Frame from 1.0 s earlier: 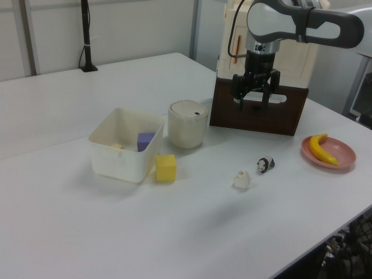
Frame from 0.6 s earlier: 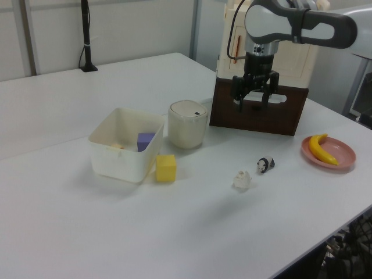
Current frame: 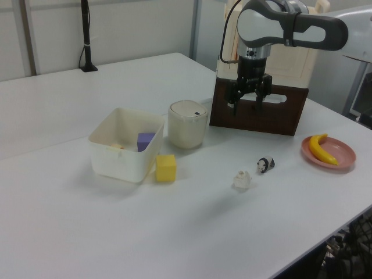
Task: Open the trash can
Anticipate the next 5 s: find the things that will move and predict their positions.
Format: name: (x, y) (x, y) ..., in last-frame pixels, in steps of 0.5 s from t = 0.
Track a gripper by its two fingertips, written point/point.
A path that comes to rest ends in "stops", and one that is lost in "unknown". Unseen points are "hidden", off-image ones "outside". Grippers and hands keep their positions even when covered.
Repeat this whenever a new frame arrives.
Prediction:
gripper: (257, 109)/(234, 114) (256, 115)/(233, 121) (257, 125)/(236, 133) (255, 135)/(235, 144) (252, 140)/(233, 149) (226, 121)/(217, 124) (186, 110)/(186, 110) (180, 111)/(180, 112) (189, 110)/(189, 111) (188, 110)/(188, 110) (219, 109)/(208, 112)

